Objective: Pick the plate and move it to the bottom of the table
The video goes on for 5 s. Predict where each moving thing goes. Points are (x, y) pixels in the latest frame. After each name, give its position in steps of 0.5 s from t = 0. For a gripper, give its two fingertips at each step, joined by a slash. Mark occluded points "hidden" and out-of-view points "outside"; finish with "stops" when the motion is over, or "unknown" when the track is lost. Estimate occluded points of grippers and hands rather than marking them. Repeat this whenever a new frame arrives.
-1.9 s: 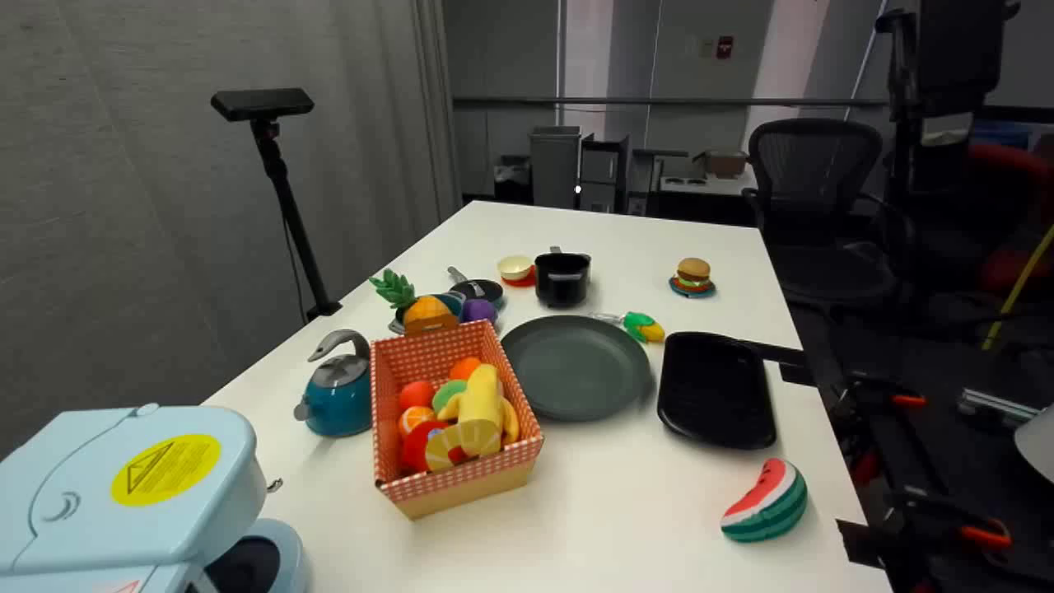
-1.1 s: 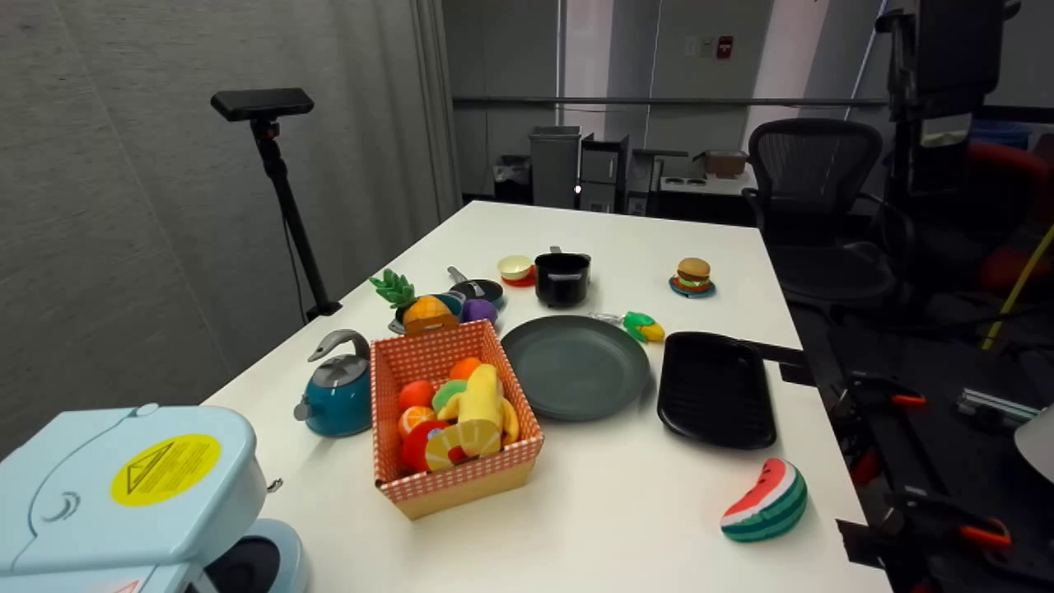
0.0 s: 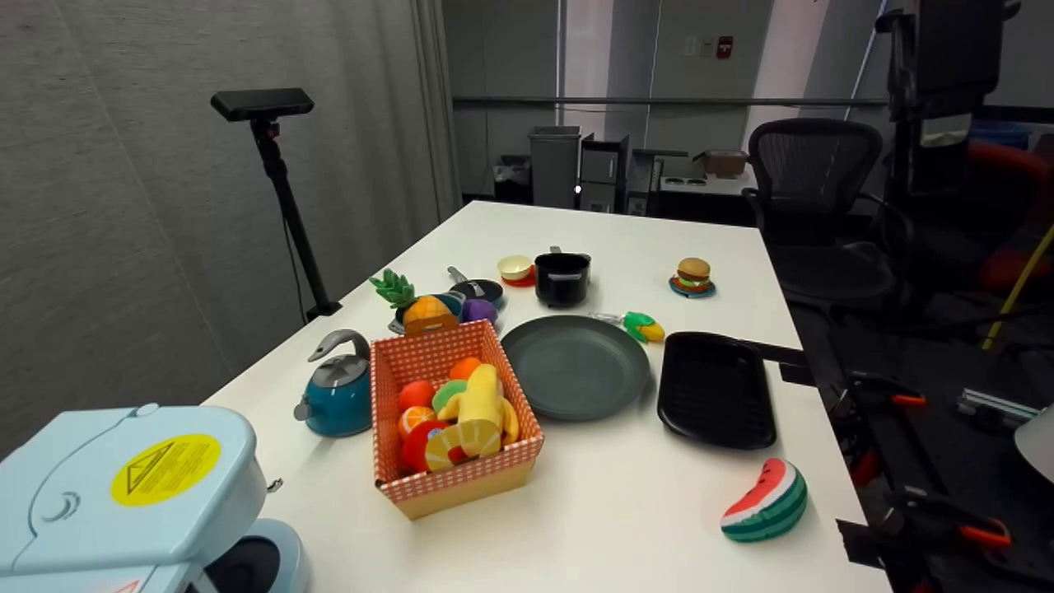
gripper: (909, 174)/(925, 190) (909, 179)/(926, 197) (887, 188)/(908, 217) (829, 195)/(857, 232) (757, 195)/(800, 235) (715, 210)/(771, 246) (674, 260)/(736, 291) (655, 309)/(716, 337) (643, 343)/(702, 368) (628, 369)/(685, 392) (612, 393)/(670, 414)

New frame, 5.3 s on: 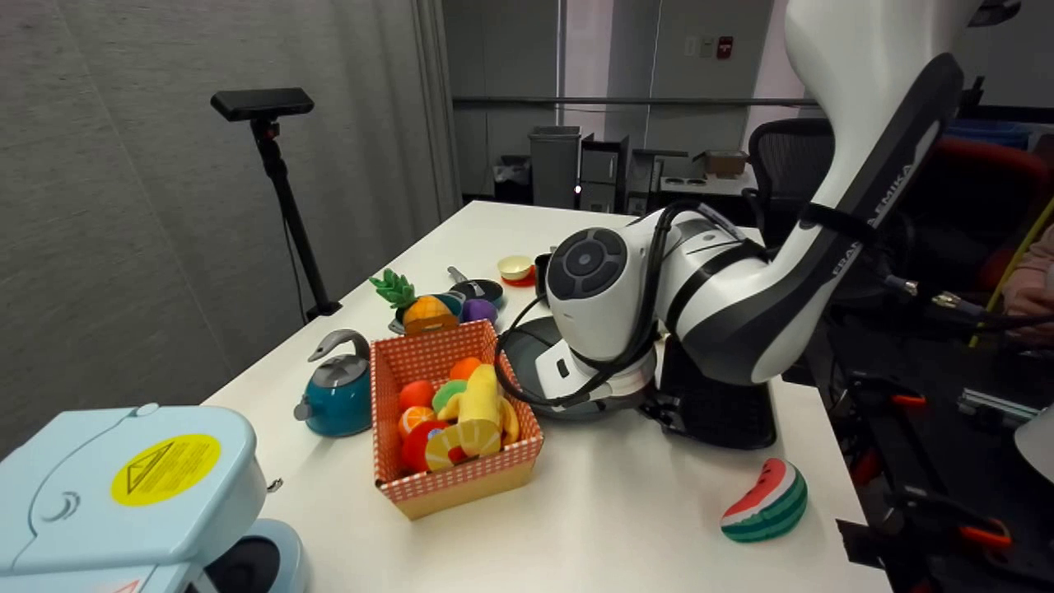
dark gray plate: (575, 367) (575, 367) (578, 373) (587, 379) (646, 389) (728, 371) (774, 383) (801, 416) (795, 445) (789, 474) (786, 491)
checkered basket of toy fruit: (453, 420) (453, 420) (445, 423) (427, 430) stops
gripper: (604, 404)/(662, 425) (582, 416)/(628, 434) (587, 419)/(609, 429) (642, 412)/(650, 415) (740, 369)/(740, 369) (818, 305)/(818, 305) (863, 318)/(863, 318) (914, 397)/(914, 397) (886, 394)/(914, 387) (875, 391)/(951, 373) (821, 357)/(901, 343)

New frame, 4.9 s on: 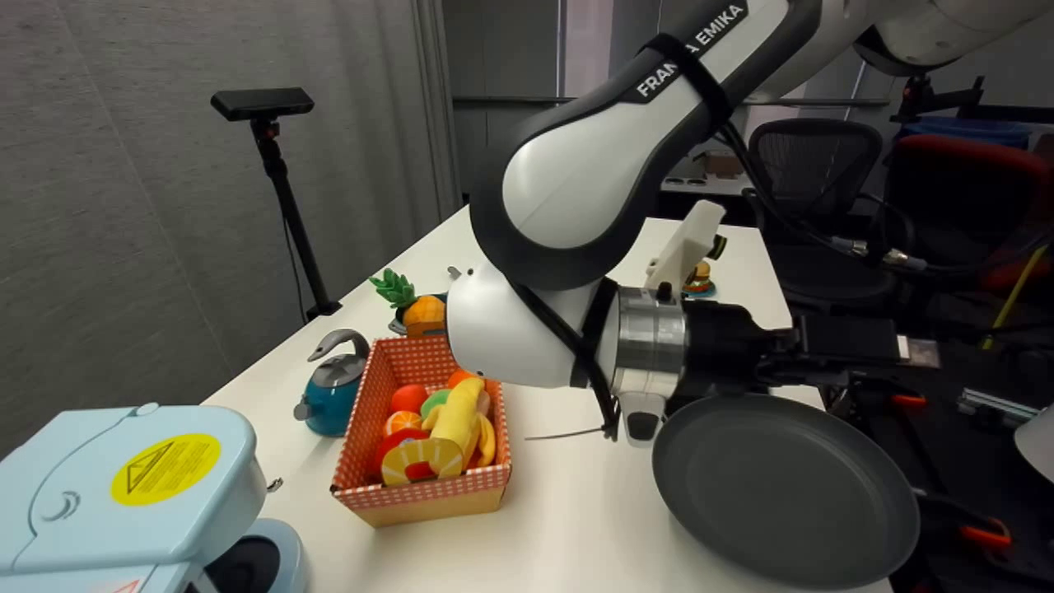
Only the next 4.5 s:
gripper: (845, 373)/(926, 359) (748, 337)/(819, 339) (650, 329)/(705, 350) (590, 318)/(638, 345) (613, 291)/(666, 316) (656, 251)/(719, 269) (686, 221)/(754, 232) stops

